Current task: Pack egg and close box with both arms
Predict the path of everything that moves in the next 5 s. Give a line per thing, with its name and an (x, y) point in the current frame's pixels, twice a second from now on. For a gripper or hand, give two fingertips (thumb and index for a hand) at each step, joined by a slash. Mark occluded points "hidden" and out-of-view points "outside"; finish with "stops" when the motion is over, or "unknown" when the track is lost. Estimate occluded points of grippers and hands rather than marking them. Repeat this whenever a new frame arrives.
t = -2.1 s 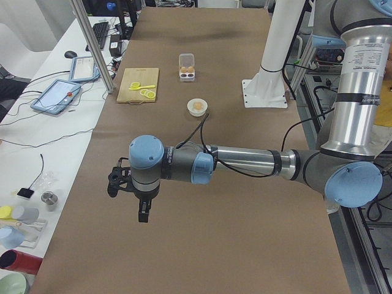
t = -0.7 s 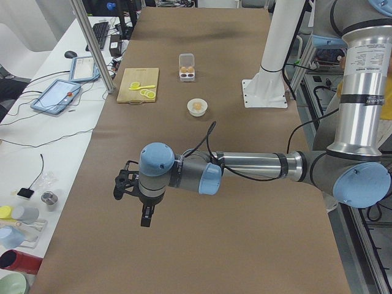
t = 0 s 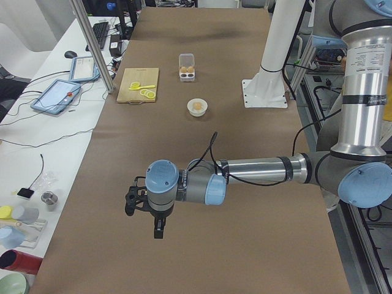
standing person's left hand: outside outside (375, 49)/(369, 48) (370, 48)/(360, 46) (368, 46)/(359, 44) (367, 44)/(358, 42) (367, 45)/(357, 43) (366, 47)/(356, 44) (365, 48)/(355, 46) (364, 48)/(354, 47) (363, 48)/(352, 47)
robot's left gripper: (159, 233)/(162, 208) (153, 214)/(157, 192) (153, 172)/(158, 154) (157, 136)/(165, 121) (170, 110)/(179, 98) (181, 106)/(190, 95) (189, 107)/(199, 96) (192, 104)/(199, 96) (193, 105)/(198, 100) stops

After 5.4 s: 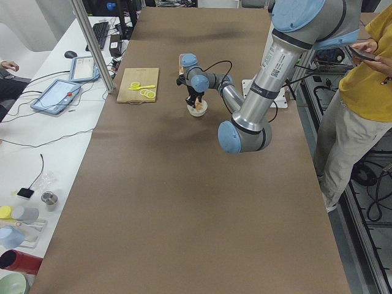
brown egg: (198, 106) (198, 106) (198, 106) (198, 106) (198, 105) (194, 98) (187, 84) (181, 72) (180, 70) stops
robot's left gripper: (195, 108)/(200, 103) (195, 109)/(201, 103) (195, 109)/(201, 104) (195, 112)/(200, 107) (195, 110)/(200, 106) (195, 105)/(200, 100) (189, 93)/(194, 89) (179, 76)/(183, 72) (172, 71)/(177, 67) (175, 72)/(179, 68) (180, 71)/(184, 68)

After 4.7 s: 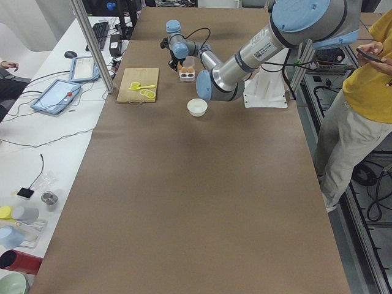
brown egg: (179, 67) (184, 69) (188, 71) (189, 73) (190, 74) hidden hidden hidden (190, 74) stops
robot's left gripper: (177, 72)/(181, 68) (182, 72)/(187, 68) (186, 76)/(191, 72) (186, 76)/(191, 72) (181, 72)/(190, 65) (168, 69)/(178, 61) (151, 81)/(160, 70) (140, 107)/(149, 94) (143, 141)/(150, 123) (161, 180)/(163, 159) (169, 215)/(168, 193)

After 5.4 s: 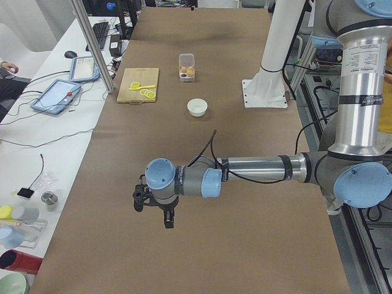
robot's right gripper: (192, 12)/(190, 7) (192, 16)/(191, 14) (191, 27)/(191, 27) (186, 37)/(186, 37) (186, 47)/(186, 47) (187, 54)/(187, 54) (186, 60)/(186, 60) (182, 63)/(182, 63) (177, 63)/(177, 63) (170, 52)/(169, 51) (171, 34)/(169, 30)

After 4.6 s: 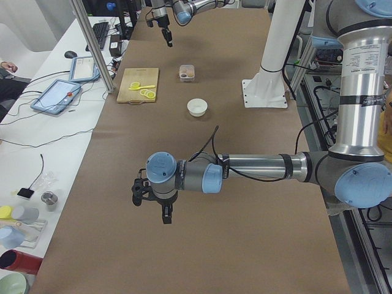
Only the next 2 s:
robot's right gripper: (170, 50)/(169, 49) (172, 32)/(169, 28) (178, 20)/(176, 15) (187, 16)/(185, 10) (193, 15)/(192, 10)

